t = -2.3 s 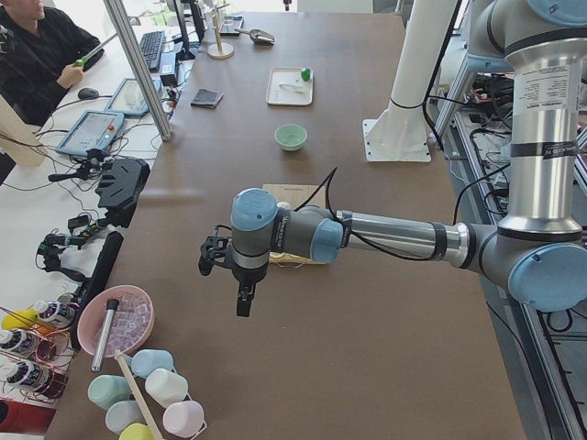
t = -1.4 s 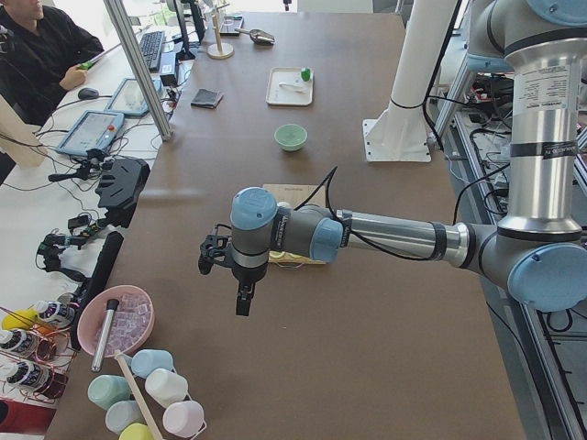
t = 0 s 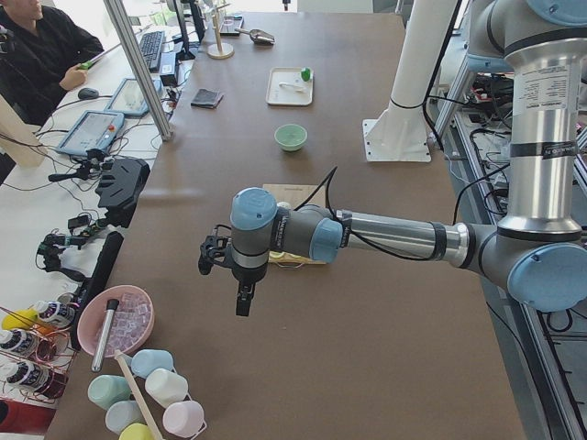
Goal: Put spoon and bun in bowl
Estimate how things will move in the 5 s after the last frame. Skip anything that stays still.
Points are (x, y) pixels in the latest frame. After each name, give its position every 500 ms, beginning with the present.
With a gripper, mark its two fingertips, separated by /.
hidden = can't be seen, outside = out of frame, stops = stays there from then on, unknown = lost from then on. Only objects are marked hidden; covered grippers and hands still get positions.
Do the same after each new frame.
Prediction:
robot's left gripper: (244, 313)/(250, 282) (244, 314)/(251, 282) (244, 313)/(250, 282) (241, 308)/(248, 276) (223, 276)/(235, 248) (220, 258)/(233, 232) (219, 254)/(231, 229) (218, 255)/(230, 230) (218, 255)/(230, 230) (218, 254)/(230, 229) (221, 248)/(233, 223)
robot's right gripper: (286, 14)/(288, 7) (285, 14)/(288, 7) (286, 14)/(288, 7) (283, 17)/(286, 10) (274, 33)/(275, 26) (276, 64)/(277, 56) (281, 84)/(284, 75) (286, 90)/(289, 81) (287, 92)/(290, 85) (287, 92)/(289, 87) (285, 86)/(286, 84)

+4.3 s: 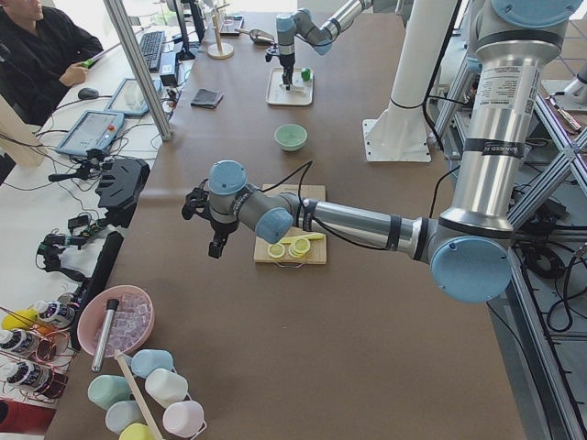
white spoon: (292, 87) (289, 84) (287, 80) (284, 78) (278, 81) (275, 84) (274, 85) hidden hidden hidden hidden
white bun: hidden hidden hidden hidden (284, 208) (284, 208) (283, 208) (271, 182) (262, 163) (262, 160) (261, 158)
robot's left gripper: (218, 255)/(230, 230) (218, 252)/(230, 228) (231, 237)/(242, 214) (254, 220)/(263, 199) (272, 216)/(279, 196) (281, 217)/(286, 202) (282, 205)/(283, 200) (269, 177)/(269, 174) (265, 165)/(266, 164) (265, 166)/(266, 164) (267, 152)/(268, 150)
robot's right gripper: (287, 92)/(289, 86) (287, 89)/(288, 87) (282, 82)/(283, 80) (276, 81)/(277, 80) (270, 85)/(271, 84) (266, 88)/(267, 87) (268, 92)/(268, 90) (274, 108)/(275, 107) (279, 123)/(280, 121) (277, 129)/(277, 127) (270, 122)/(272, 117)

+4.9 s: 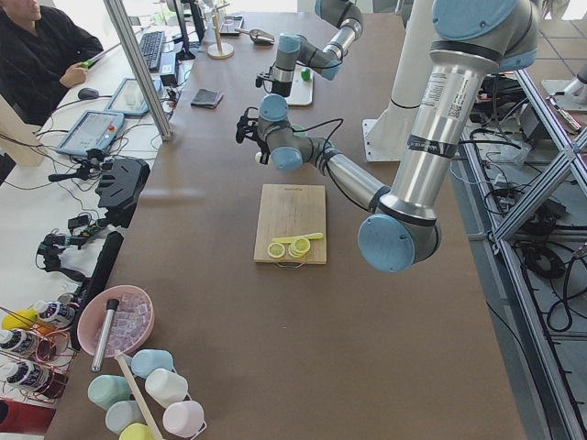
white bun: (261, 158) hidden hidden hidden hidden (297, 136) stops
robot's left gripper: (265, 159)/(265, 157) (278, 136)/(278, 134) (285, 128)/(285, 126) (284, 135)/(285, 125) (273, 139)/(276, 120) (241, 166)/(247, 148) (196, 247)/(207, 223) (194, 307)/(206, 276) (216, 329)/(226, 297) (227, 320)/(235, 287) (233, 306)/(240, 273)
robot's right gripper: (273, 127)/(275, 123) (265, 101)/(267, 93) (269, 75)/(268, 67) (269, 54)/(268, 46) (274, 29)/(272, 21) (280, 14)/(277, 5) (282, 13)/(280, 5) stops

